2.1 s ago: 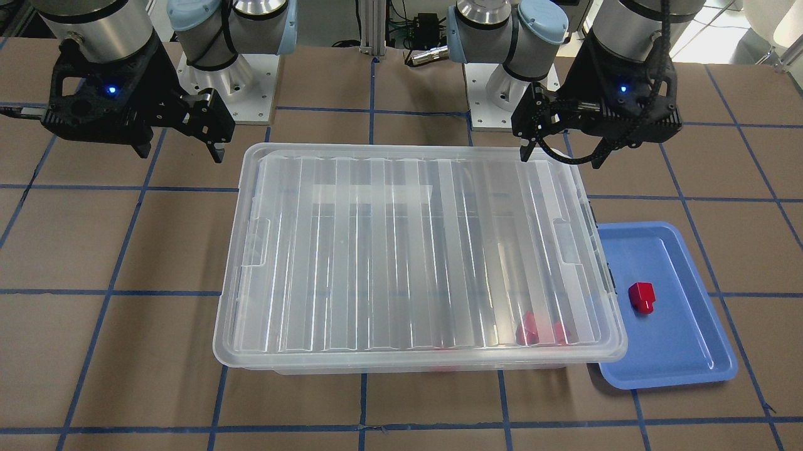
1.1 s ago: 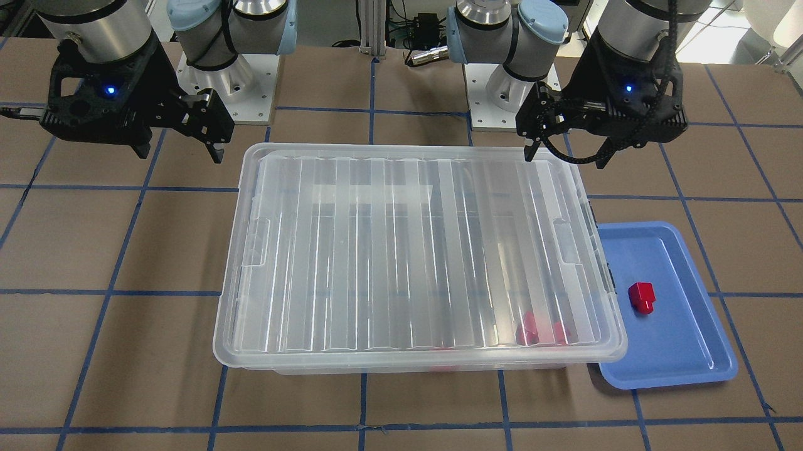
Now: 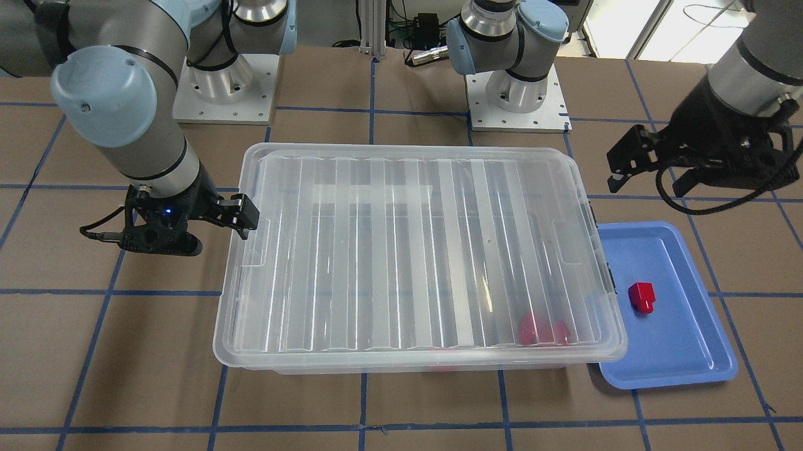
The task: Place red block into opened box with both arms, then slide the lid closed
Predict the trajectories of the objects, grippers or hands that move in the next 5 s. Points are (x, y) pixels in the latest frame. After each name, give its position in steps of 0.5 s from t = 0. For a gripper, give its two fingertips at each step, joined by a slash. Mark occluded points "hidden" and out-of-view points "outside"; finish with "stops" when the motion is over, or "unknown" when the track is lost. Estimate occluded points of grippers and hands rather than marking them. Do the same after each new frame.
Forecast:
red block: (642, 297) (642, 297) (642, 297) (642, 297) (642, 297) (667, 279) (695, 258) (635, 254) (573, 250) (524, 249) (514, 256)
clear ribbed plastic lid: (414, 251) (414, 251) (392, 251) (368, 251) (344, 251) (324, 251) (305, 251) (298, 251) (291, 251) stops
robot's left gripper: (673, 192)/(613, 187) (711, 238)/(661, 229) (684, 281)/(640, 273) (668, 292)/(626, 285) (658, 296)/(622, 290) (666, 290)/(650, 289) (694, 254)/(675, 252) (599, 223)/(579, 219) (548, 228)/(531, 226) (530, 240)/(513, 238) (518, 248)/(503, 247)
robot's right gripper: (243, 232)/(187, 229) (243, 238)/(188, 235) (236, 240)/(181, 236) (209, 243)/(152, 238) (169, 245)/(113, 238) (144, 246)/(88, 236) (130, 245)/(75, 234) (117, 244)/(61, 232) (108, 243)/(52, 230) (124, 232)/(63, 223) (199, 193)/(132, 192)

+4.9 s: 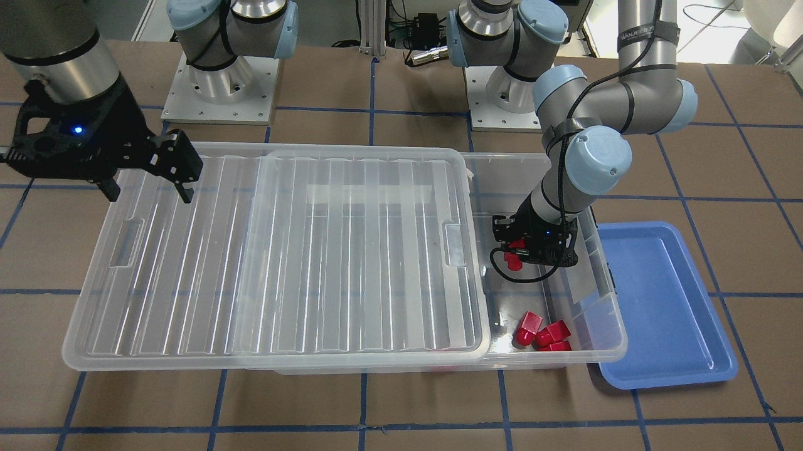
clear ribbed plastic lid: (286, 251) (286, 251) (286, 251) (286, 251) (286, 251) (286, 251) (286, 251) (313, 251) (350, 251) (388, 251) (395, 251)
robot's left gripper: (519, 247)/(503, 246) (517, 255)/(500, 254) (545, 257)/(499, 254) (565, 224)/(509, 217) (593, 166)/(528, 161) (578, 178)/(516, 171) (583, 177)/(519, 170) (585, 175)/(522, 168) stops
robot's right gripper: (188, 199)/(120, 197) (230, 181)/(164, 183) (230, 181)/(165, 183) (225, 181)/(160, 183) (133, 192)/(68, 193) (81, 213)/(21, 216) (98, 220)/(42, 223) (122, 224)/(66, 226) (168, 228)/(113, 230) (205, 228)/(150, 231) (224, 230)/(169, 233)

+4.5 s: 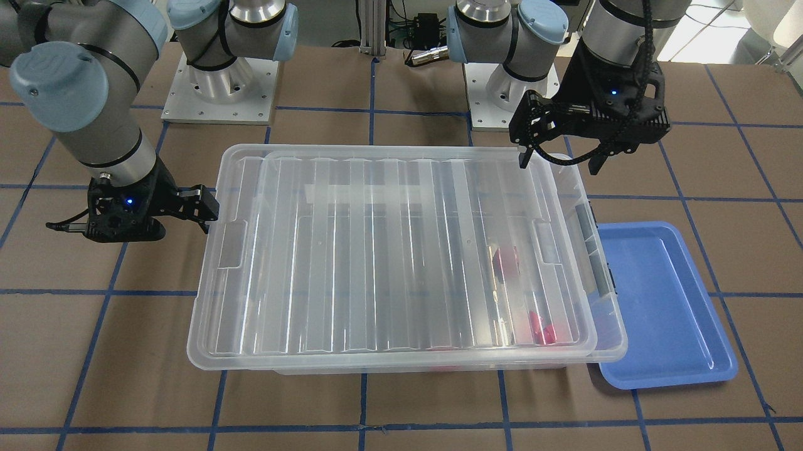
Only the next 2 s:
clear ribbed plastic lid: (389, 251) (396, 251) (402, 251) (409, 251) (409, 251)
robot's right gripper: (206, 229)/(151, 231) (224, 230)/(169, 233) (208, 221)/(147, 225) (214, 159)/(146, 156) (237, 152)/(171, 148)

